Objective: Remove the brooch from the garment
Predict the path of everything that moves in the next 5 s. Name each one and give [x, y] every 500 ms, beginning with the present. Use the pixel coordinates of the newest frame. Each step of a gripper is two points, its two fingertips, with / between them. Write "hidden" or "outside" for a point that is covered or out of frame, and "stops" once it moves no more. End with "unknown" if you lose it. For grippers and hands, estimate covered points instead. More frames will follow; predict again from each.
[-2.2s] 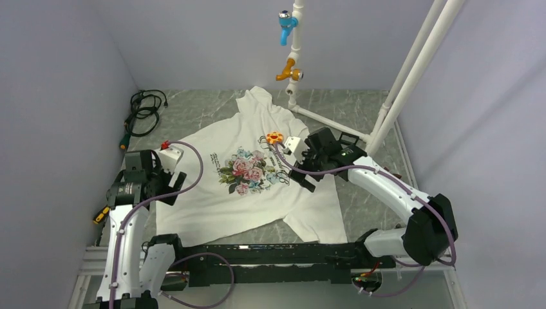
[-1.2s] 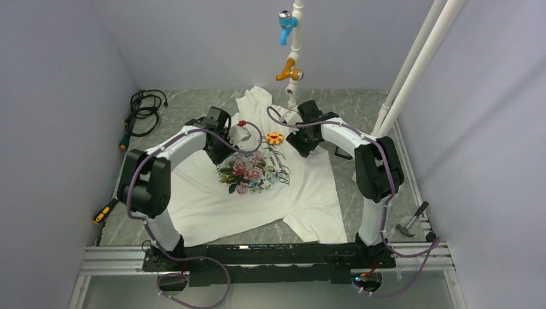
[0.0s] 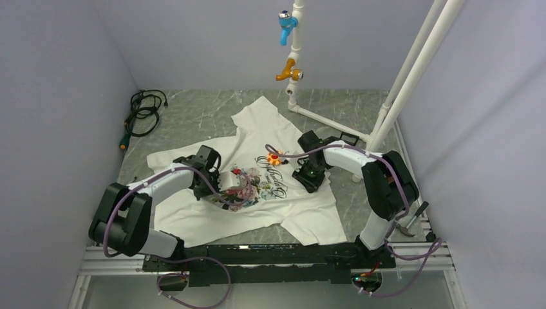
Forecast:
orange and yellow flower brooch: [275, 158] [282, 167] [282, 168] [282, 170] [283, 175] [282, 175] hidden hidden [282, 169] [281, 171] [278, 175]
robot's left gripper: [205, 194]/[205, 195] [216, 177]/[217, 180] [239, 172]/[239, 174] [237, 193]/[237, 194] [233, 202]/[234, 208] [215, 169]/[230, 186] [200, 169]/[219, 178] [200, 163]/[219, 174] [200, 157]/[219, 169] [207, 153]/[223, 171] [240, 166]/[245, 186]
robot's right gripper: [310, 194]/[312, 190] [307, 187]/[310, 181] [302, 174]/[306, 170] [307, 194]/[310, 190] [305, 189]/[310, 181] [286, 180]/[290, 169] [281, 183]/[285, 173] [277, 171]/[279, 165] [279, 165]/[280, 164] [280, 170]/[280, 169] [277, 174]/[277, 174]

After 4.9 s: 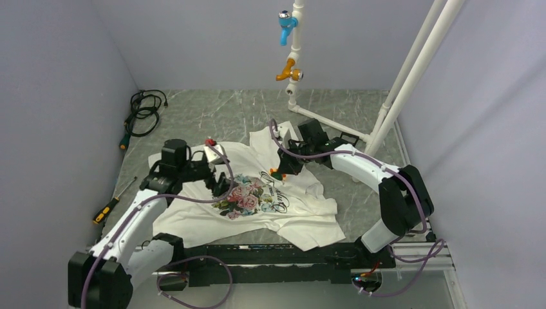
robot's left gripper: [229, 162]/[238, 183] [260, 166]/[263, 186] [274, 174]/[274, 179] [277, 178]/[277, 183] [275, 181]/[275, 181] [273, 176]/[273, 176] [275, 177]/[275, 177] [276, 177]/[276, 177] [274, 176]/[274, 176] [276, 179]/[276, 179] [275, 178]/[277, 185]
robot's right gripper: [278, 172]/[278, 172] [277, 179]/[277, 178] [278, 178]/[279, 178] [280, 178]/[280, 178] [289, 183]/[293, 173] [290, 189]/[294, 181] [287, 184]/[287, 184] [287, 186]/[288, 183] [290, 190]/[293, 183] [286, 186]/[286, 185] [287, 187]/[287, 187]

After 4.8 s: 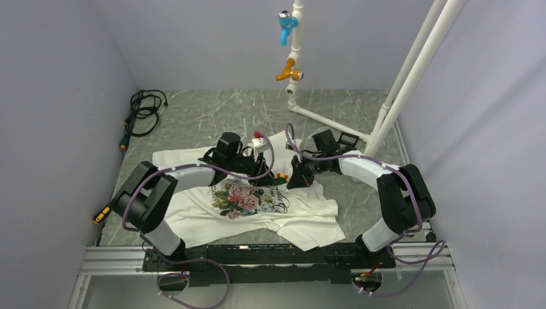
robot's right gripper: [287, 187]/[287, 187] [285, 187]/[285, 187] [284, 185]/[284, 185] [291, 182]/[295, 174] [287, 185]/[289, 178] [284, 187]/[286, 182] [283, 188]/[283, 188] [283, 192]/[283, 192] [283, 193]/[283, 192] [285, 194]/[285, 187] [287, 189]/[289, 179]

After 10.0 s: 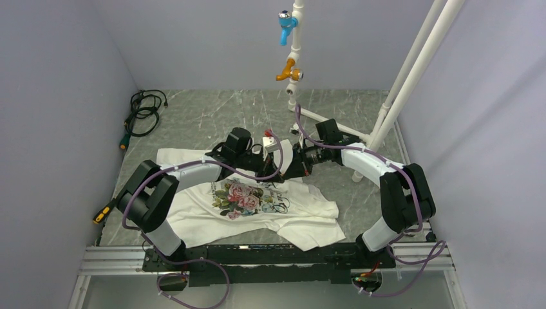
orange and yellow flower brooch: [281, 176] [280, 176] [280, 171] [279, 166] stops
robot's left gripper: [284, 180]/[284, 180] [282, 178]/[283, 182] [281, 179]/[281, 179] [277, 168]/[277, 168] [278, 164]/[278, 164] [278, 165]/[278, 165] [280, 165]/[280, 165] [281, 162]/[281, 164] [279, 159]/[280, 167] [281, 163]/[283, 170] [283, 166]/[284, 170]

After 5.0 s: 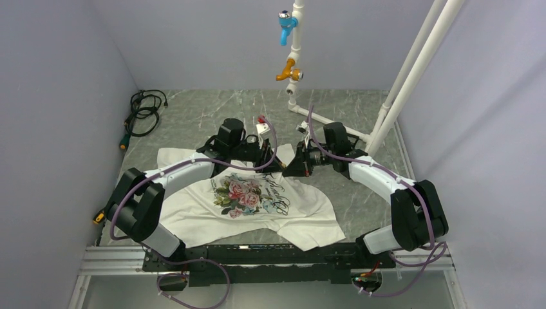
orange and yellow flower brooch: [282, 166] [282, 165] [282, 165] [280, 166] [278, 172] [279, 173] [282, 172] [281, 170] [276, 166] [270, 163] [256, 157]
robot's left gripper: [283, 166]/[284, 169] [284, 166]/[284, 166] [278, 161]/[281, 167] [280, 163]/[282, 171] [281, 169]/[282, 172] [282, 171]/[283, 176] [282, 173]/[282, 175] [280, 169]/[281, 171] [277, 164]/[277, 166] [270, 160]/[271, 162] [253, 156]/[254, 158]
robot's right gripper: [282, 174]/[282, 174] [282, 174]/[282, 174] [282, 173]/[283, 173] [283, 174]/[283, 173] [283, 177]/[283, 177] [282, 177]/[283, 177] [283, 178]/[283, 177] [284, 184]/[285, 175] [283, 182]/[284, 180] [284, 183]/[284, 183] [286, 184]/[286, 184]

